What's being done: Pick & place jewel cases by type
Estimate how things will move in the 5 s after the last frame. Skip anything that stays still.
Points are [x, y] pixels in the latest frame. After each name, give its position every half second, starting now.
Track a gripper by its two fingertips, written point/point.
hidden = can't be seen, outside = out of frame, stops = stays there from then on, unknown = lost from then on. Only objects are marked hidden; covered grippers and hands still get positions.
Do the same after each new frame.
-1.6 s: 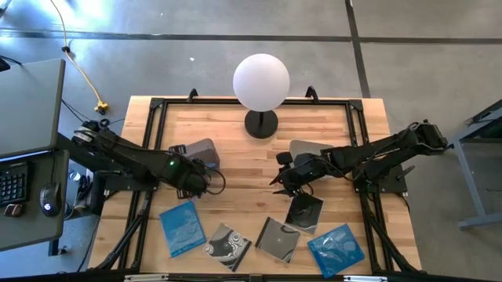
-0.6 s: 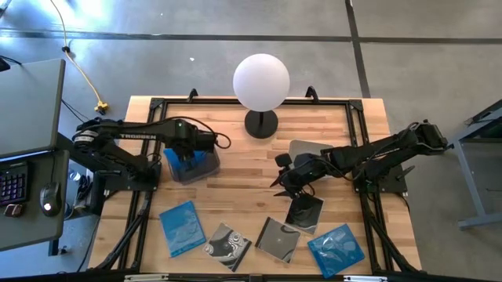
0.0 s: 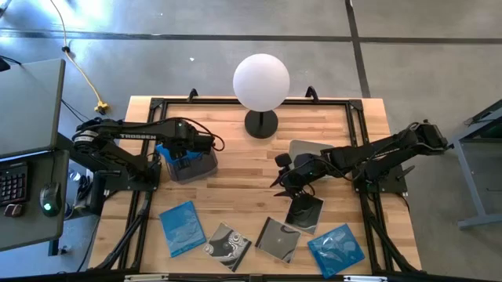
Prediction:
blue plastic case: [179, 152] [181, 149] [182, 147] [184, 145] [184, 145] [183, 145] [183, 145] [183, 144] [183, 146] [189, 157] [189, 157]
blue plastic case: [182, 228] [182, 228] [182, 228] [182, 228] [182, 228] [185, 225] [200, 212] [215, 199] [232, 183] stops
robot's left gripper: [173, 140]/[175, 147] [181, 131]/[185, 139] [184, 139]/[189, 146] [189, 197]/[192, 206] [168, 240]/[172, 248] [161, 240]/[163, 246] [166, 238]/[167, 244] [190, 220]/[190, 225] [212, 203]/[212, 208] [220, 196]/[219, 201] [229, 197]/[228, 206]
robot's right gripper: [274, 196]/[271, 188] [274, 196]/[271, 188] [274, 196]/[271, 188] [275, 203]/[272, 196] [267, 206]/[264, 199] [253, 211]/[251, 204] [239, 207]/[237, 200] [241, 198]/[240, 192] [243, 189]/[242, 183] [250, 180]/[248, 173] [259, 166]/[258, 160]

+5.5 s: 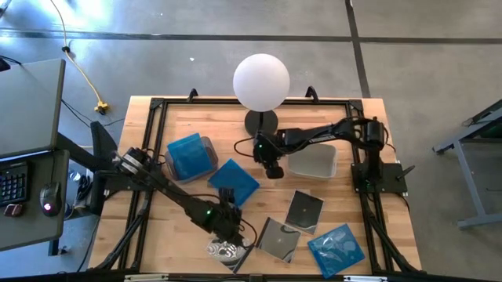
blue plastic case: [234, 183] [234, 180] [233, 178] [229, 185] [221, 196] [205, 198] [188, 169] [183, 148] [189, 145] [194, 146] [200, 150]
robot's left gripper: [235, 199]/[233, 210] [237, 190]/[236, 200] [238, 180]/[237, 191] [237, 184]/[237, 189] [224, 194]/[224, 194] [213, 199]/[213, 199] [191, 159]/[191, 159] [189, 148]/[189, 148] [184, 141]/[191, 145] [180, 140]/[186, 143] [185, 149]/[191, 153]
robot's right gripper: [261, 165]/[260, 159] [256, 173]/[254, 167] [255, 181]/[253, 175] [255, 182]/[253, 177] [253, 182]/[251, 176] [256, 190]/[254, 184] [253, 196]/[250, 190] [248, 201]/[245, 195] stops

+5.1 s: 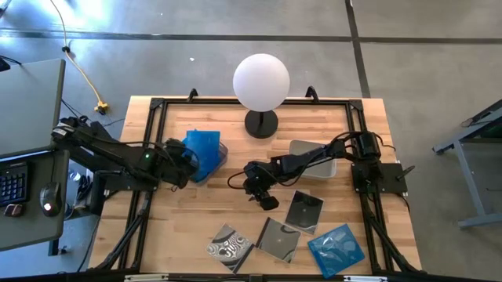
blue plastic case: [336, 251] [336, 251] [336, 251] [336, 251] [332, 249] [321, 244] [311, 239] [299, 228] stops
black jewel case: [304, 211] [304, 211] [304, 211] [304, 211] [303, 209] [300, 204] [297, 199] [289, 194] stops
gray jewel case: [278, 240] [278, 240] [278, 240] [278, 240] [275, 239] [270, 237] [264, 235] [259, 233] stops
shiny swirl-patterned jewel case: [230, 248] [230, 248] [230, 248] [230, 248] [228, 248] [225, 248] [221, 247] [217, 247] stops
robot's left gripper: [187, 150]/[193, 153] [182, 156]/[188, 160] [207, 155]/[211, 161] [228, 185]/[229, 193] [242, 196]/[243, 205] [242, 194]/[243, 202] [244, 197]/[244, 205] [249, 203]/[248, 212] [265, 212]/[263, 220] [279, 220]/[275, 227] [279, 217]/[276, 224]
robot's right gripper: [249, 201]/[246, 195] [249, 201]/[246, 195] [248, 199]/[245, 193] [278, 217]/[276, 210] [324, 255]/[322, 247] [334, 266]/[330, 258] [311, 254]/[307, 248] [290, 234]/[287, 228] [303, 236]/[300, 228] [330, 231]/[329, 224] [321, 228]/[319, 221]

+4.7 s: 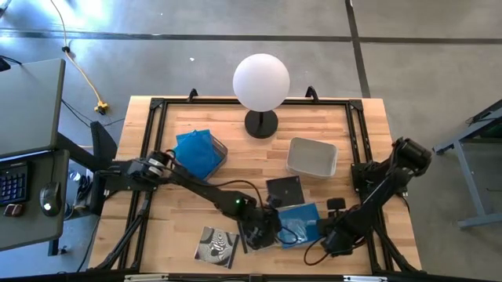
robot's left gripper: [280, 220]/[276, 227] [281, 218]/[277, 225] [288, 215]/[283, 223] [286, 217]/[278, 228] [288, 216]/[280, 226] [289, 210]/[281, 218] [292, 218]/[281, 221] [295, 216]/[284, 219] [295, 217]/[285, 221] [301, 214]/[291, 218] [297, 212]/[295, 213]
robot's right gripper: [334, 229]/[333, 222] [313, 233]/[311, 226] [319, 225]/[317, 218] [322, 221]/[321, 214] [331, 215]/[330, 207] [335, 217]/[335, 210] [334, 216]/[333, 209] [331, 220]/[330, 213] [326, 224]/[325, 217] stops

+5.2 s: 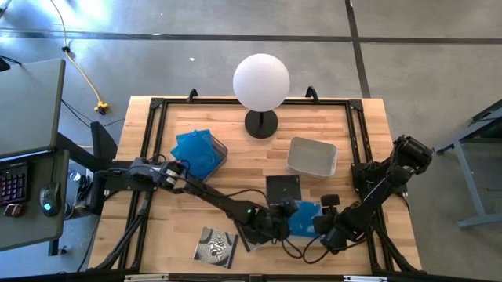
blue plastic case: [196, 159] [196, 159] [196, 159] [196, 159] [196, 159] [196, 158] [194, 156] [190, 151] stops
blue plastic case: [197, 152] [197, 152] [197, 152] [197, 152] [197, 152] [196, 151] [193, 149] [189, 144] stops
blue plastic case: [301, 219] [284, 222] [271, 207] [234, 174] [213, 149] [204, 144] [197, 143] [191, 143] [189, 140] stops
dark gray plastic bin: [200, 159] [200, 159] [200, 159] [200, 159] [200, 159] [199, 158] [197, 156] [192, 152] stops
black jewel case: [285, 190] [278, 186] [273, 183] stops
robot's left gripper: [295, 206]/[294, 207] [277, 212]/[275, 213] [255, 196]/[254, 198] [219, 170]/[219, 172] [213, 146]/[214, 149] [202, 140]/[203, 142] [178, 157]/[180, 159] [177, 145]/[179, 151] [181, 130]/[185, 142] [210, 143]/[214, 154] [247, 169]/[252, 179]
robot's right gripper: [324, 226]/[323, 218] [326, 219]/[325, 212] [323, 220]/[323, 213] [319, 221]/[319, 213] [307, 224]/[307, 216] [301, 222]/[301, 215] [300, 222]/[301, 215] [299, 220]/[299, 213] [296, 216]/[296, 209] [292, 213]/[292, 206] [288, 206]/[290, 199]

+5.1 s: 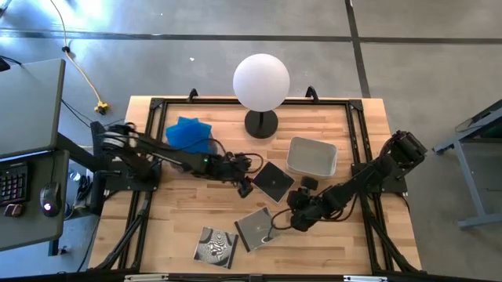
black jewel case: [273, 183] [273, 182] [273, 182] [275, 185] [277, 188] [279, 191] [285, 205] [286, 207] stops
robot's left gripper: [249, 170]/[254, 179] [254, 164]/[260, 171] [260, 171]/[265, 177] [261, 173]/[266, 180] [265, 183]/[269, 191] [274, 183]/[277, 191] [283, 192]/[285, 201] [277, 206]/[275, 216] [280, 210]/[277, 221] [291, 214]/[288, 224] [290, 216]/[286, 226]
robot's right gripper: [288, 204]/[290, 198] [288, 203]/[291, 197] [286, 195]/[288, 189] [283, 193]/[285, 186] [286, 203]/[287, 196] [286, 208]/[287, 201] [288, 197]/[290, 190] [301, 200]/[303, 193] [305, 191]/[308, 185] stops

